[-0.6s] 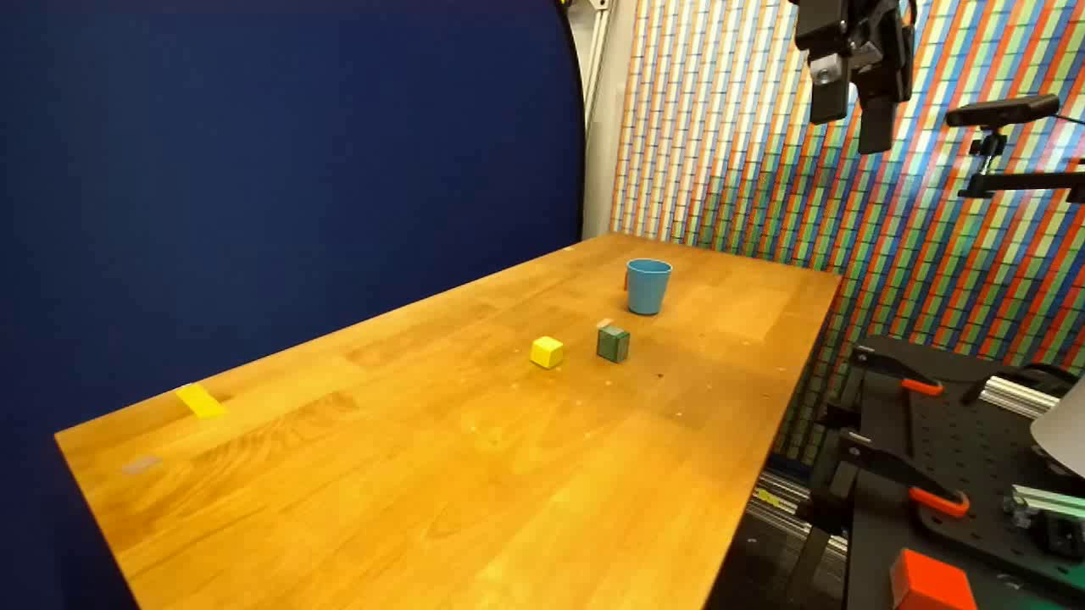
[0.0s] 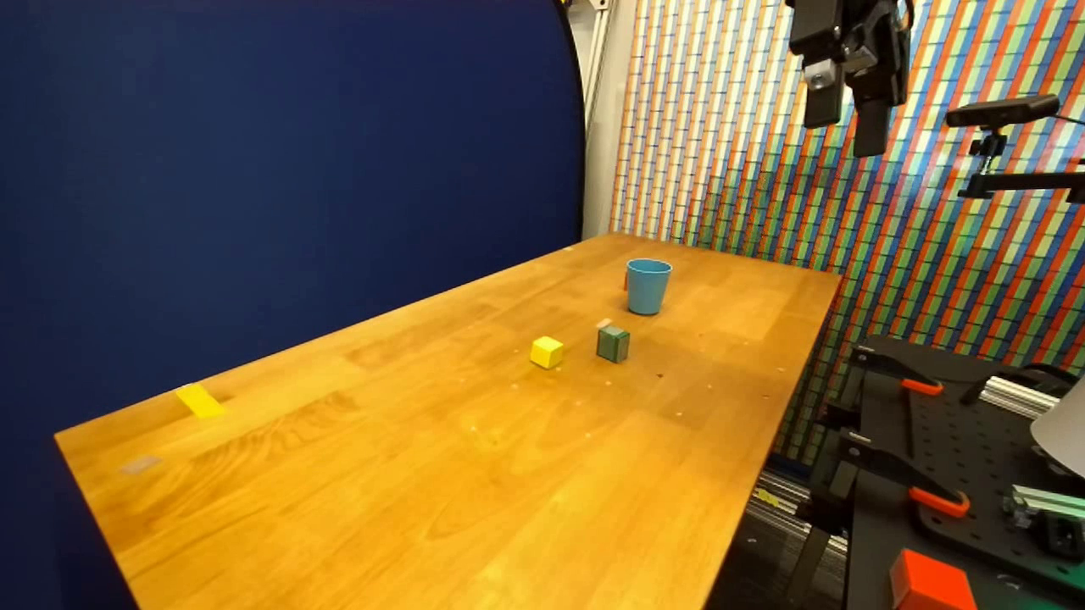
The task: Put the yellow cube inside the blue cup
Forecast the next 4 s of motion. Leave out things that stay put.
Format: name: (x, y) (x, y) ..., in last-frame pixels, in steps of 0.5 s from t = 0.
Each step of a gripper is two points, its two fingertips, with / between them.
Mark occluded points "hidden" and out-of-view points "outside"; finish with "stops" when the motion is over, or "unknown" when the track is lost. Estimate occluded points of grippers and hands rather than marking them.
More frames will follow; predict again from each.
yellow cube: (546, 352) (546, 352) (546, 352) (546, 352) (546, 352) (547, 347) (565, 309) (606, 254) (634, 234)
gripper: (864, 155)/(820, 130) (747, 251)/(698, 251) (661, 308)/(616, 323) (611, 326)/(565, 341) (591, 342)/(546, 358) (573, 355)/(551, 364) (576, 323)/(559, 328) (622, 259)/(604, 262) (658, 241)/(639, 243)

